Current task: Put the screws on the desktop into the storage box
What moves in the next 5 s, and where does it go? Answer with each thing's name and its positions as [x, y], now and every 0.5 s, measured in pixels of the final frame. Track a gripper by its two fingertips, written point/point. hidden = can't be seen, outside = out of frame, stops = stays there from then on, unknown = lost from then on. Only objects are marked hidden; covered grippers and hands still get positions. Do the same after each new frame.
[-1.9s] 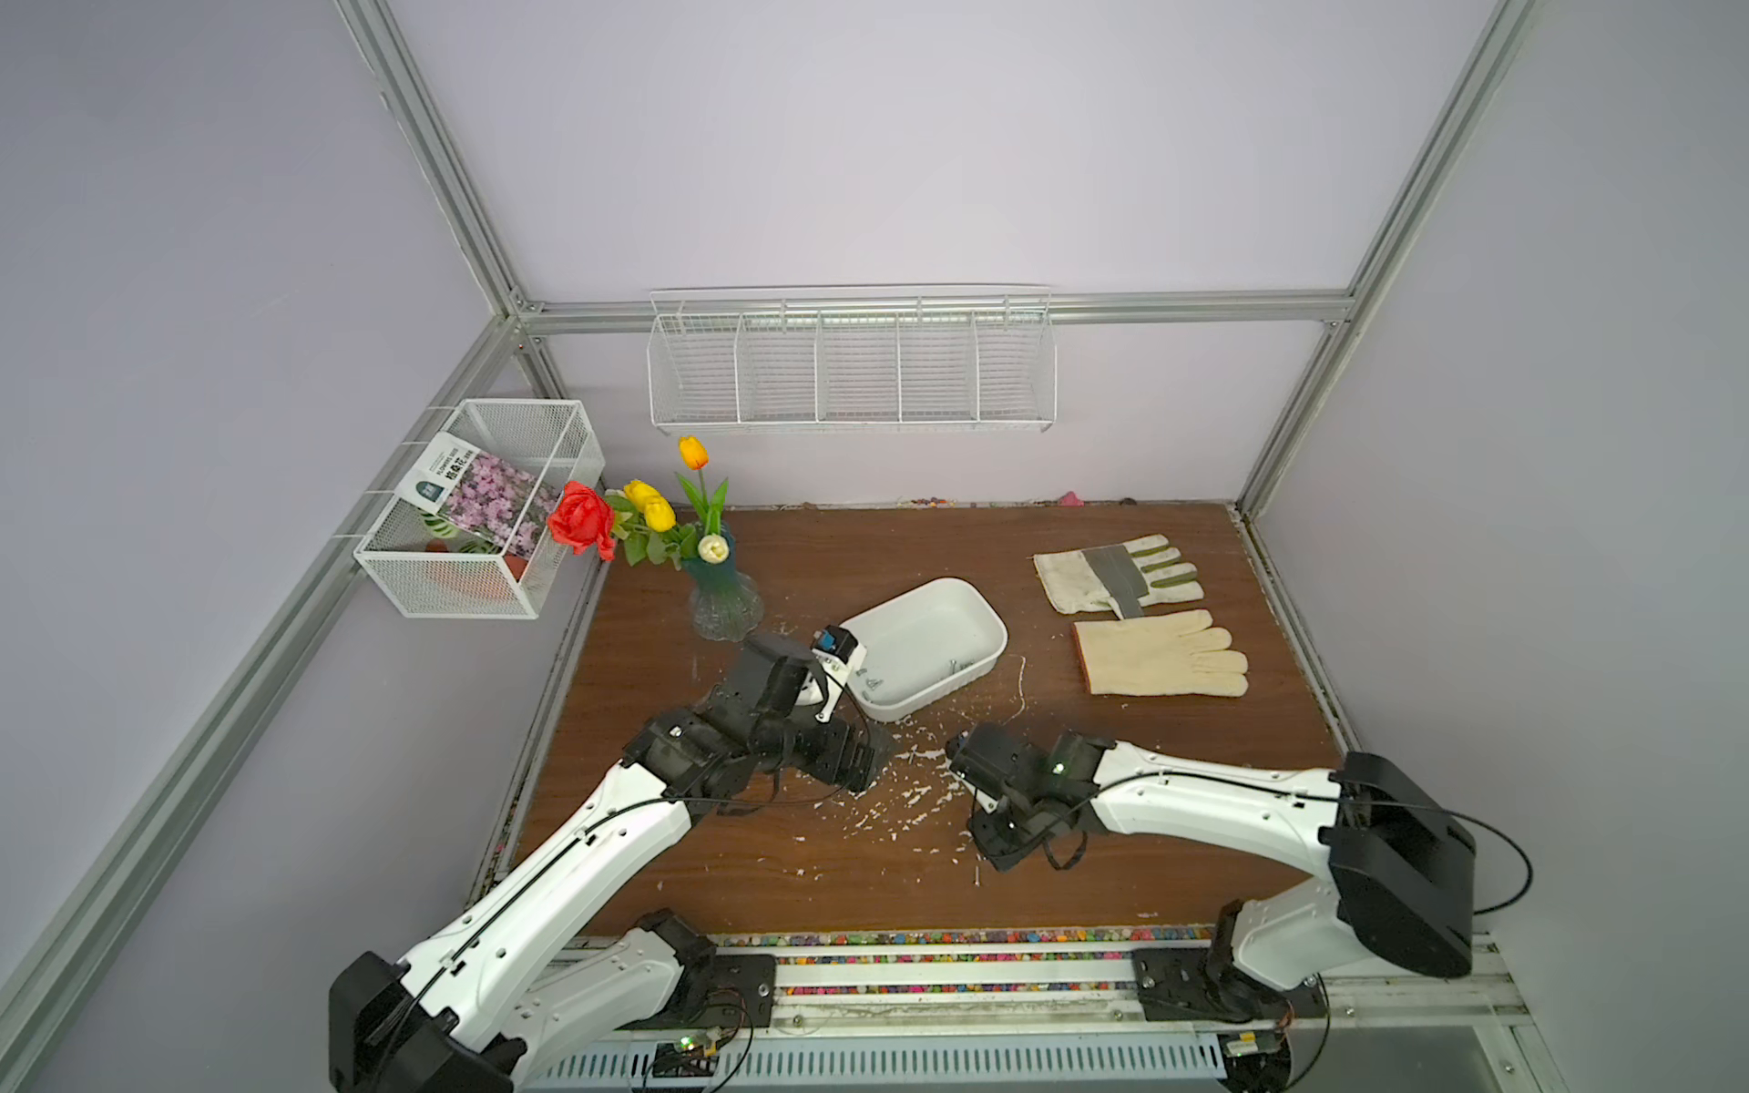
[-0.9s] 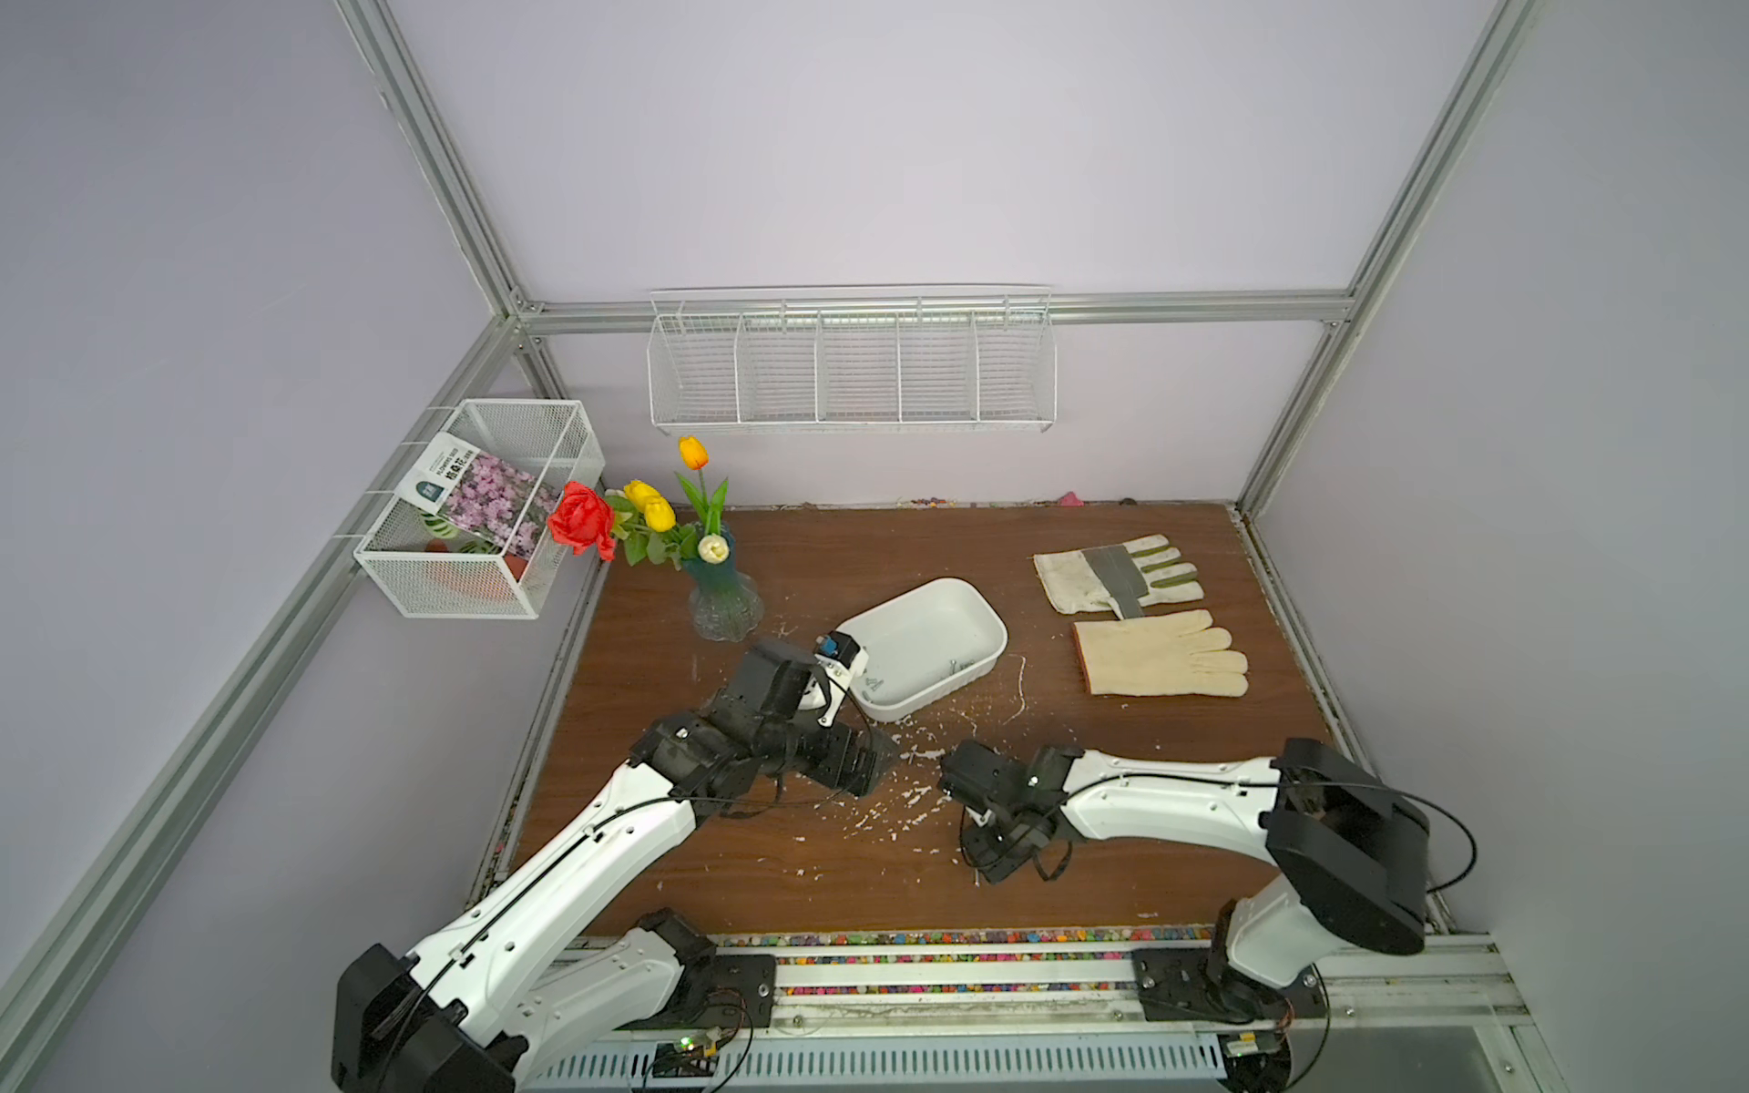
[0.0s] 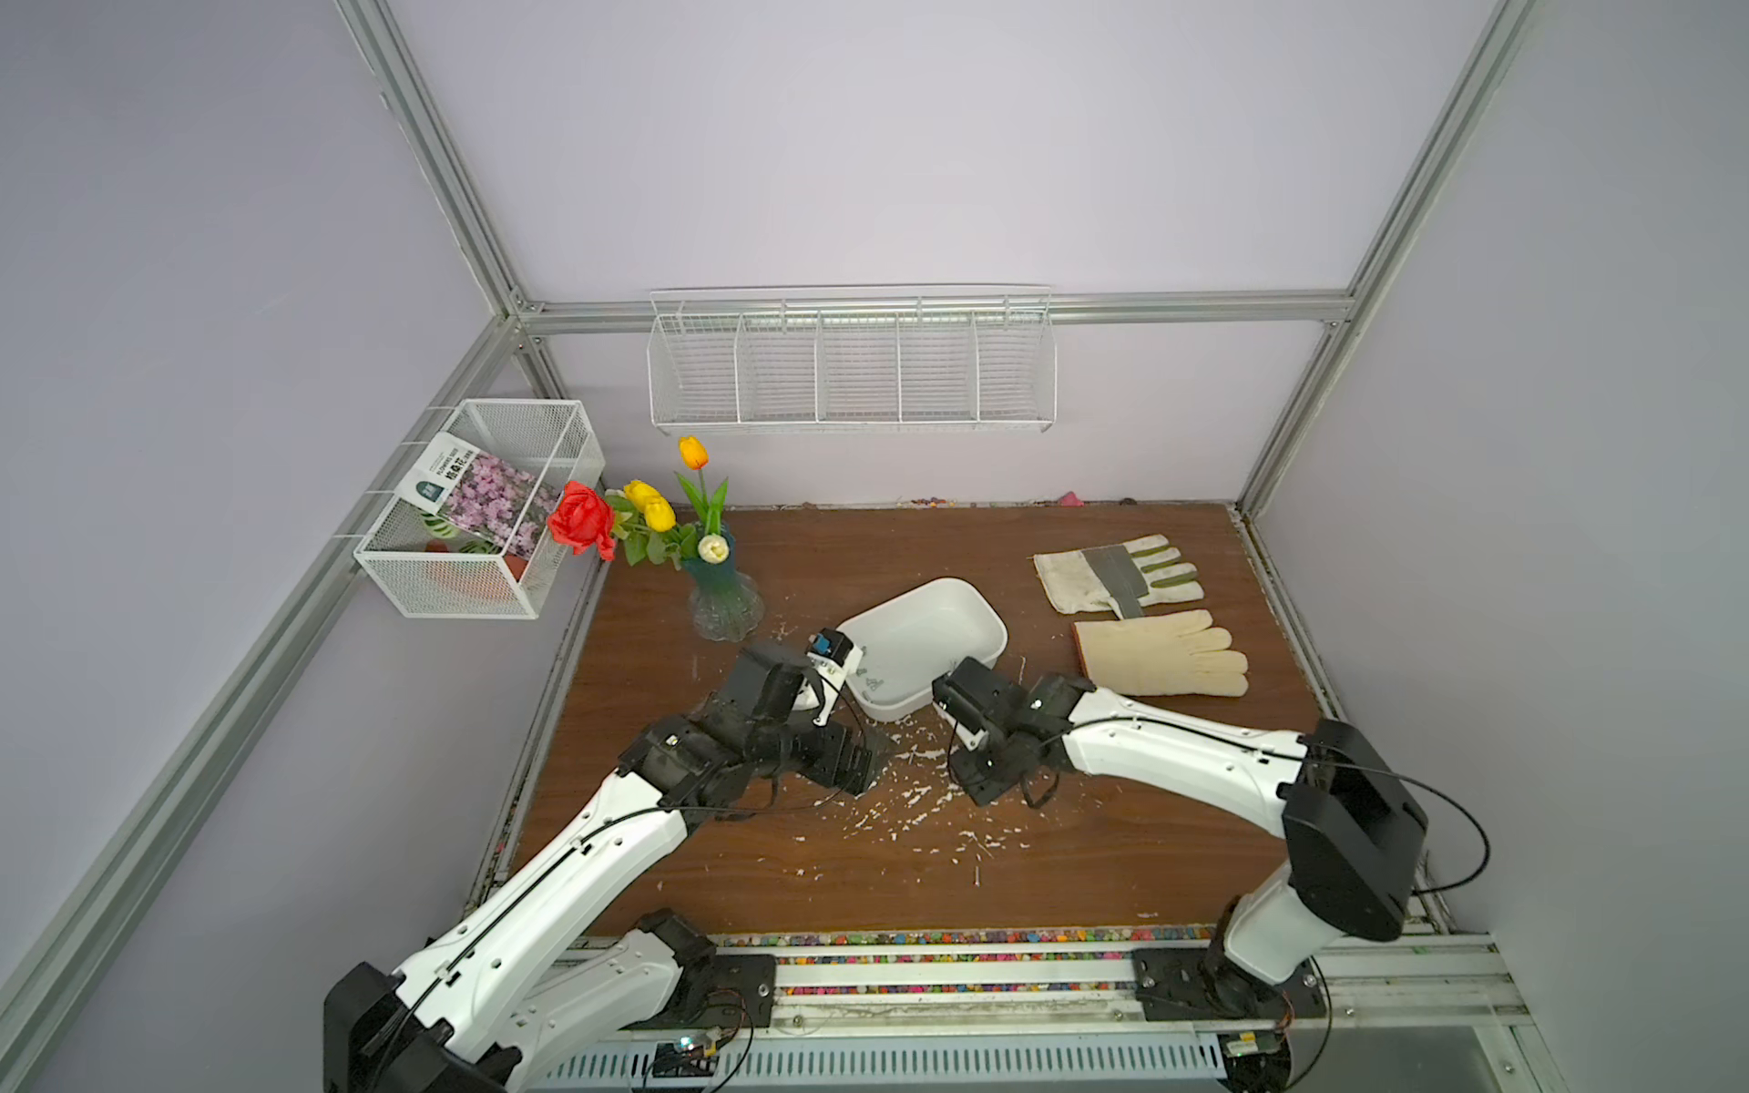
left gripper: [894, 746]/[874, 781] [894, 746]/[874, 781] [894, 746]/[874, 781] [899, 757]/[880, 787] [921, 751]/[905, 784] [921, 751]/[905, 776] [925, 755]/[910, 774] stops
right gripper: [965, 787]/[976, 801] [937, 678]/[948, 691] [932, 653]/[948, 683] [973, 708]/[1000, 741] [997, 743]/[1052, 787] stops

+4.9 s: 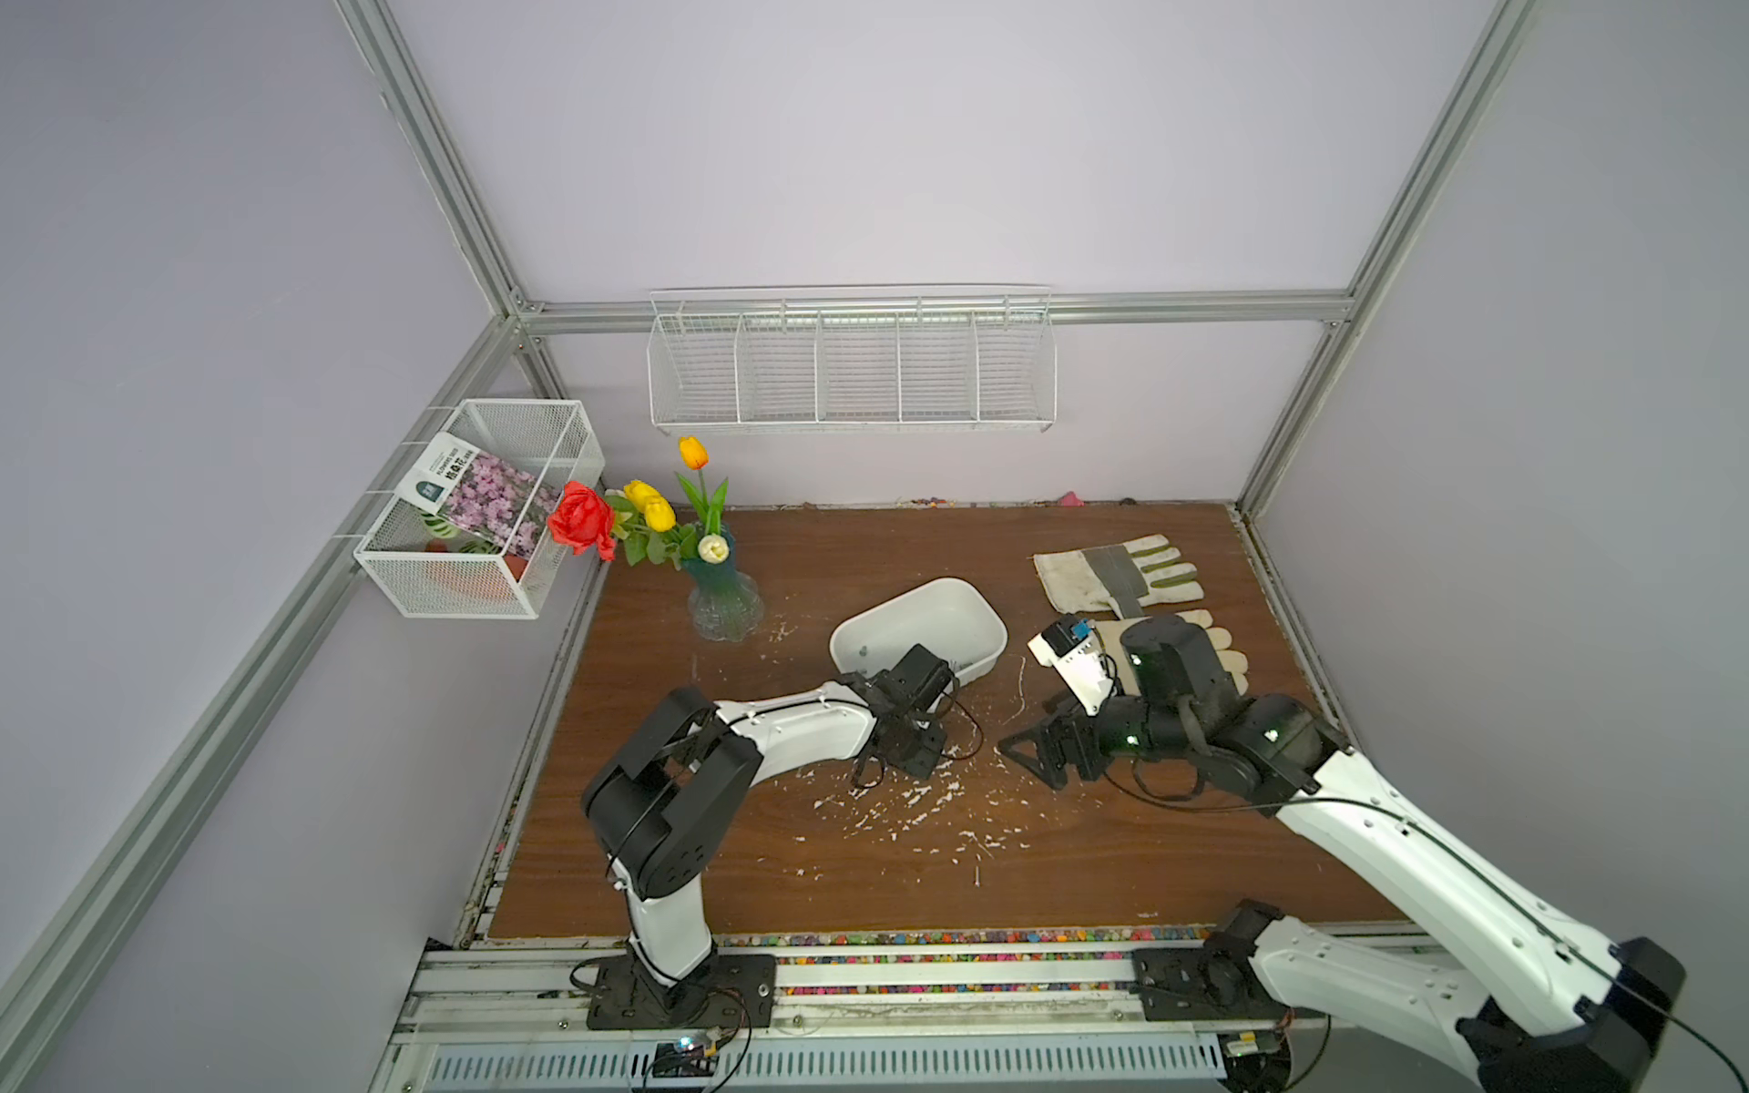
left gripper: [935, 762]/[921, 776] [932, 768]/[924, 776] [929, 768]/[921, 776] [936, 711]/[928, 721] [936, 664]/[926, 686] [920, 675]/[902, 713] [897, 736]/[869, 780] [899, 754]/[869, 795] stops
right gripper: [997, 746]/[1055, 790] [997, 746]/[1055, 790] [997, 746]/[1055, 790] [997, 746]/[1055, 790] [992, 756]/[1045, 799] [984, 795]/[1023, 834] [977, 851]/[1001, 886] [956, 872]/[978, 902] stops

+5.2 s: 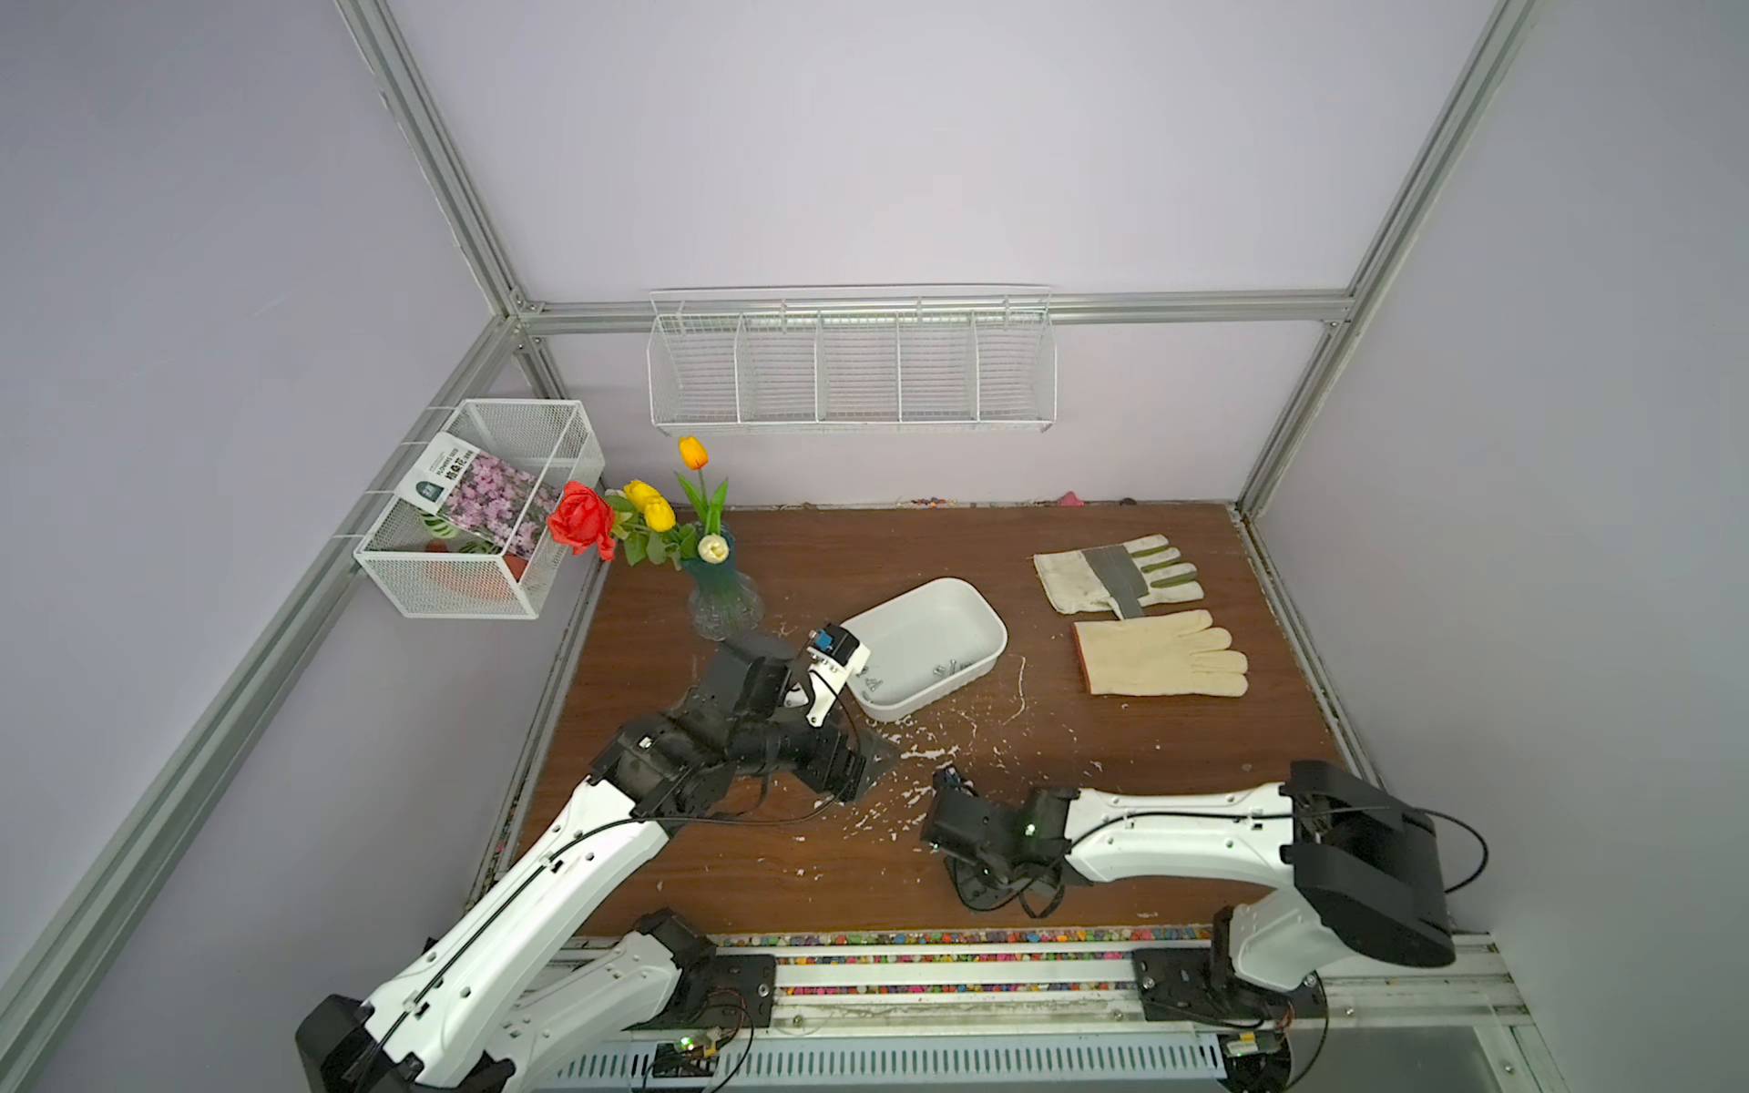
right gripper: [951, 877]/[973, 904] [947, 881]/[969, 908] [944, 885]/[966, 912] [930, 885]/[952, 914] [916, 886]/[936, 915] [907, 888]/[926, 915] [908, 890]/[927, 916] [910, 896]/[929, 918] stops

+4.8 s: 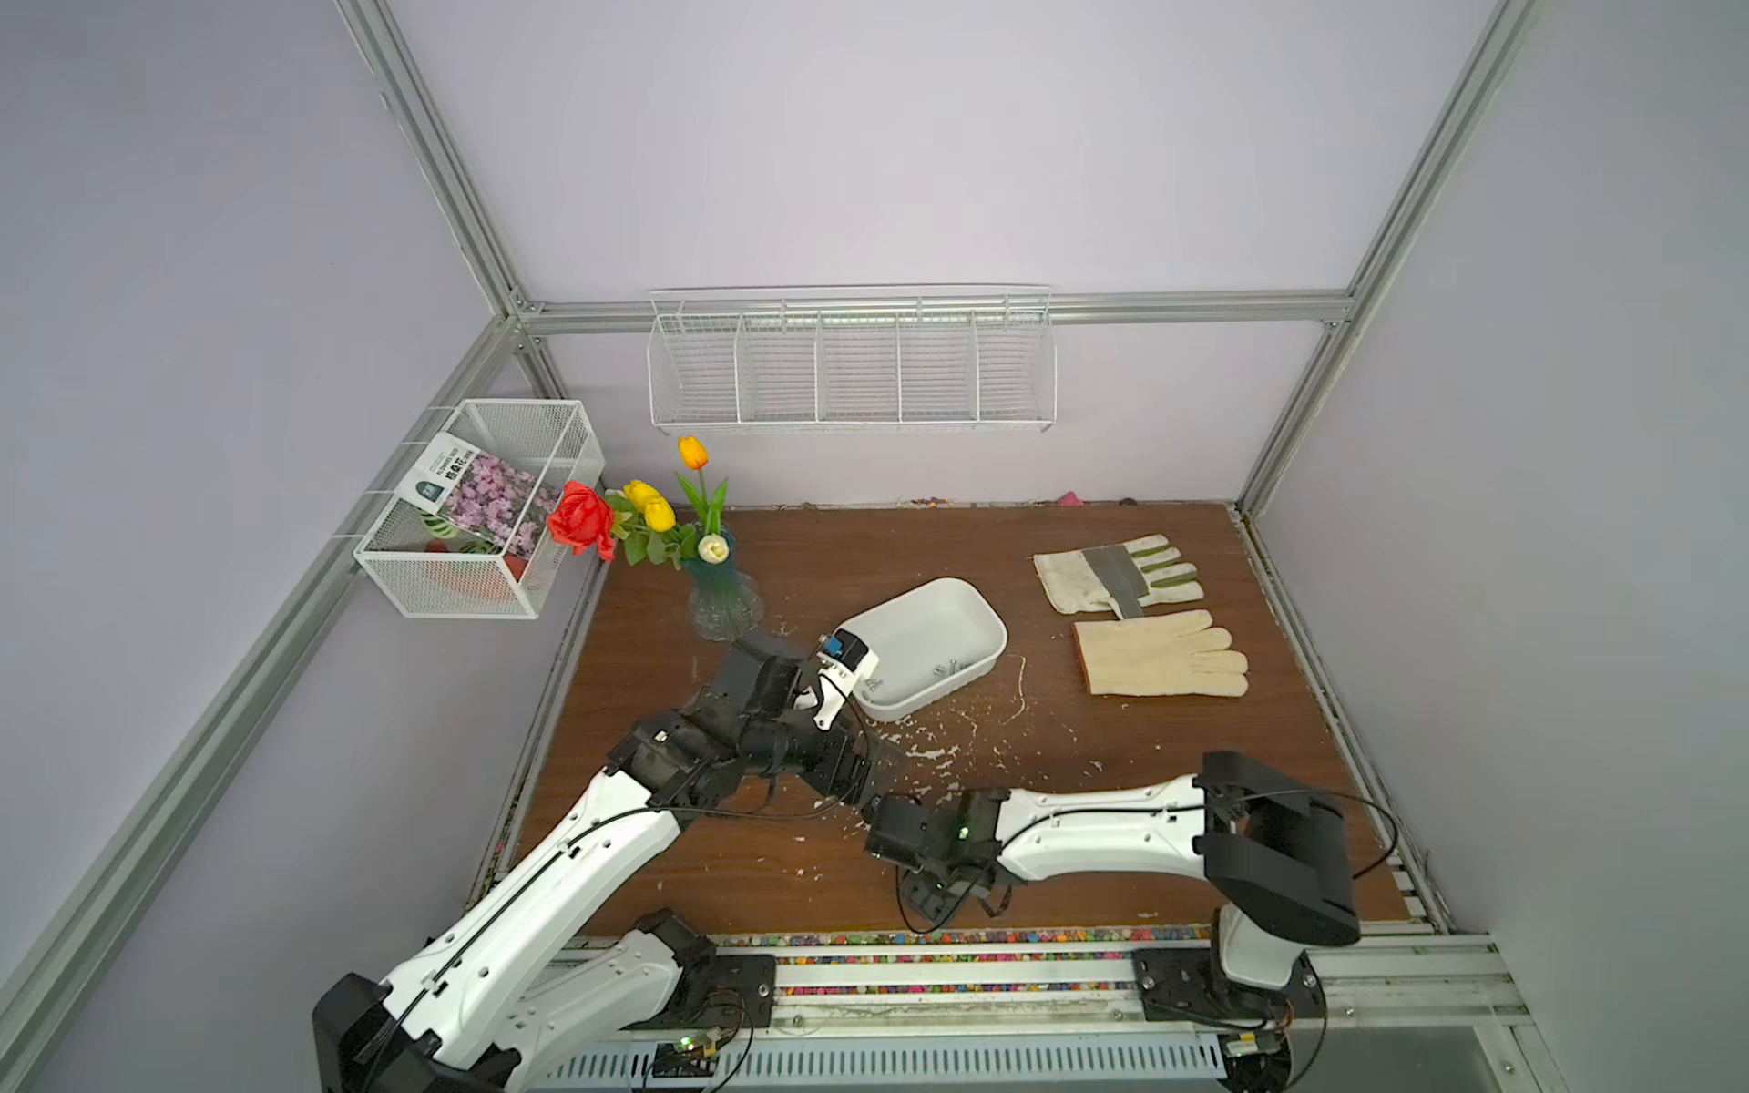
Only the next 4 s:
left gripper: [899, 760]/[869, 801] [899, 760]/[869, 798] [883, 754]/[856, 795] [885, 749]/[858, 792] [877, 710]/[860, 749] [816, 637]/[810, 670] [762, 642]/[763, 667] [736, 677]/[741, 700] [730, 667]/[735, 689]
right gripper: [915, 904]/[929, 918] [926, 888]/[940, 902] [960, 813]/[974, 827] [939, 678]/[950, 692] [973, 635]/[984, 661] [1069, 633]/[1073, 665] [1127, 665]/[1127, 698] stops

